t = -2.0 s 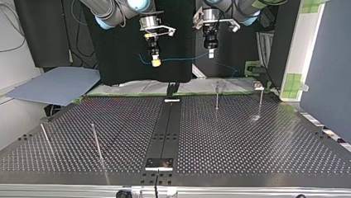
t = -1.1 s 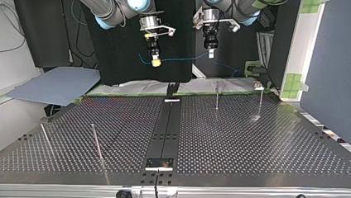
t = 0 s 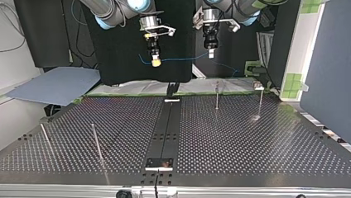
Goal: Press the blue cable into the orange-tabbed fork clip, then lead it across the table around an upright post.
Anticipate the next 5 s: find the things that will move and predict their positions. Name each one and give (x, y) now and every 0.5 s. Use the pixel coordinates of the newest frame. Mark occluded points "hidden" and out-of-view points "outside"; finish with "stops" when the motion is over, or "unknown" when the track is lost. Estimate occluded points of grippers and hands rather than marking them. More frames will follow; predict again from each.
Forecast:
blue cable: (192, 59) (192, 59) (192, 59) (192, 59) (192, 59) (193, 57) (196, 55) (196, 55) (196, 56) (200, 58) (200, 61)
robot's left gripper: (211, 57) (211, 57) (211, 57) (211, 57) (211, 57) (212, 57) (219, 52) (221, 51) (225, 49) (229, 54) (233, 57)
robot's right gripper: (157, 63) (157, 63) (157, 63) (157, 63) (157, 63) (157, 63) (162, 55) (160, 52) (163, 57) (168, 61) (173, 65)

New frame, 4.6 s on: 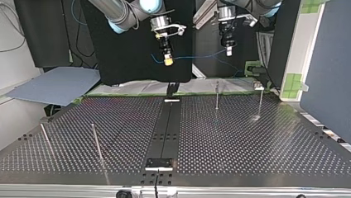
blue cable: (200, 58) (200, 62) (201, 67) (201, 71) (201, 78) (201, 79) (200, 80) (198, 81) (197, 82) stops
robot's left gripper: (230, 55) (234, 58) (232, 67) (231, 70) (230, 78) (230, 81) (229, 83) (229, 85) (228, 85) (228, 87) (229, 90)
robot's right gripper: (170, 61) (174, 66) (171, 69) (169, 76) (167, 82) (167, 82) (165, 84) (163, 85) (162, 84) (160, 85) (158, 86)

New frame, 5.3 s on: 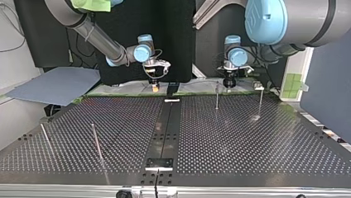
robot's left gripper: (229, 92) (231, 97) (234, 96) (232, 93) (226, 85) (227, 78) (224, 80) (220, 79) stops
robot's right gripper: (156, 88) (154, 94) (151, 95) (151, 94) (150, 93) stops

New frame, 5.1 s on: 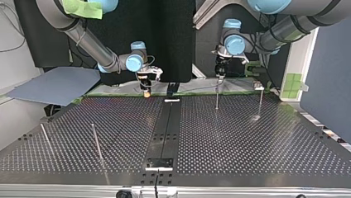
robot's left gripper: (220, 79) (214, 80) (206, 85) (203, 85) (203, 89) stops

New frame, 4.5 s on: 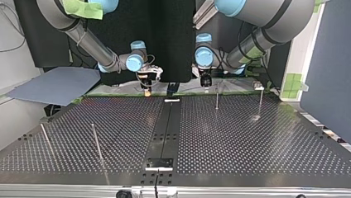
blue cable: (192, 89) (192, 91) (191, 93) (190, 97) (186, 107) (182, 117) (177, 126) (168, 130) (163, 135) (156, 133) (151, 140)
robot's left gripper: (207, 91) (204, 91) (201, 95) (196, 96) (194, 99) (194, 115) (193, 132) (181, 135) (170, 144) (155, 143) (143, 158)
robot's right gripper: (148, 92) (149, 92) (147, 94) (147, 101) (143, 112) (136, 124) (118, 136) (102, 141) (90, 144) (79, 144) (66, 145)

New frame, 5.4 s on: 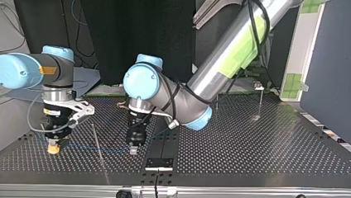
blue cable: (145, 139) (141, 137) (143, 135) (144, 132) (147, 129) (150, 126) stops
robot's left gripper: (133, 153) (129, 151) (127, 148) (128, 145) (133, 138) (133, 136) (135, 136) stops
robot's right gripper: (58, 146) (51, 146) (54, 144) (56, 141) (63, 138) (75, 128) (83, 117) (89, 109) (94, 105) (94, 96) (93, 88)

